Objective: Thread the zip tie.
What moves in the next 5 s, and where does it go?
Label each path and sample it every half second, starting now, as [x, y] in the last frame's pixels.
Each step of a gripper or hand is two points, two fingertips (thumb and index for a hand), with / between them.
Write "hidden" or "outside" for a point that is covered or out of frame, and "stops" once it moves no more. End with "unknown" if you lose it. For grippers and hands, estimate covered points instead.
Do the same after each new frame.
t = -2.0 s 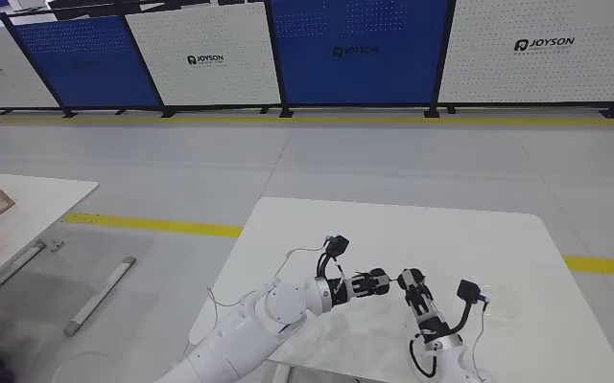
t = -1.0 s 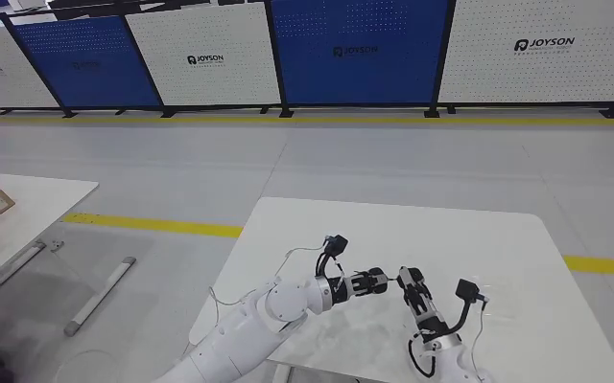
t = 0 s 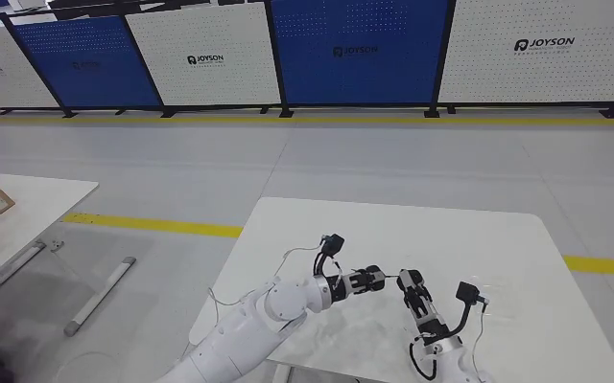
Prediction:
robot's right gripper: [401, 269]/[403, 271] [400, 269]/[404, 271] [402, 269]/[403, 269] [403, 269]/[403, 269] [403, 269]/[404, 269] [405, 269]/[405, 269] [404, 269]/[405, 269] [405, 269]/[406, 269] [406, 269]/[406, 269] [400, 266]/[406, 270] [399, 273]/[421, 281]

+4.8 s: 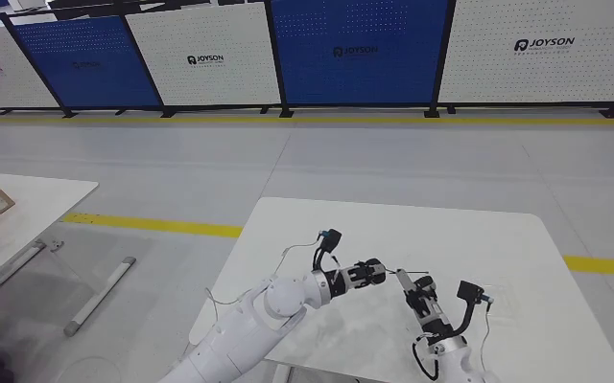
black zip tie: [394, 272] [390, 262] [387, 258] [390, 259] [394, 260] [396, 262] [399, 266] stops
robot's left gripper: [387, 266]/[387, 266] [386, 261]/[386, 261] [378, 254]/[378, 254] [382, 255]/[382, 255] [385, 257]/[385, 256] [387, 258]/[387, 258] [389, 263]/[389, 263] [390, 265]/[390, 264] [390, 264]/[390, 264] [390, 266]/[390, 266] [396, 268]/[396, 268]
robot's right gripper: [398, 270]/[418, 278] [399, 272]/[424, 278] [402, 276]/[440, 277] [385, 279]/[426, 274] [385, 275]/[431, 272] [382, 274]/[421, 269] [383, 272]/[405, 267] [393, 268]/[399, 267] [388, 270]/[399, 267] [393, 268]/[394, 268] [392, 269]/[393, 269]

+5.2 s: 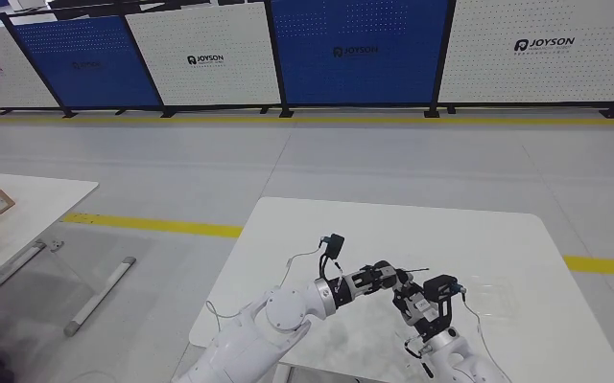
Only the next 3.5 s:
black zip tie: [400, 271] [401, 273] [396, 272] [393, 271] [391, 265] [368, 259] [362, 258] [362, 258]
robot's left gripper: [398, 268]/[398, 268] [402, 269]/[402, 268] [402, 268]/[402, 268] [403, 269]/[403, 269] [394, 262]/[394, 261] [372, 252]/[372, 252] [365, 252]/[365, 252] [365, 252]/[365, 252]
robot's right gripper: [390, 270]/[391, 270] [393, 271]/[393, 271] [390, 273]/[390, 273] [389, 273]/[389, 273] [393, 269]/[407, 266] [455, 275]/[491, 273] [513, 282]/[543, 289] [513, 282]/[543, 289]

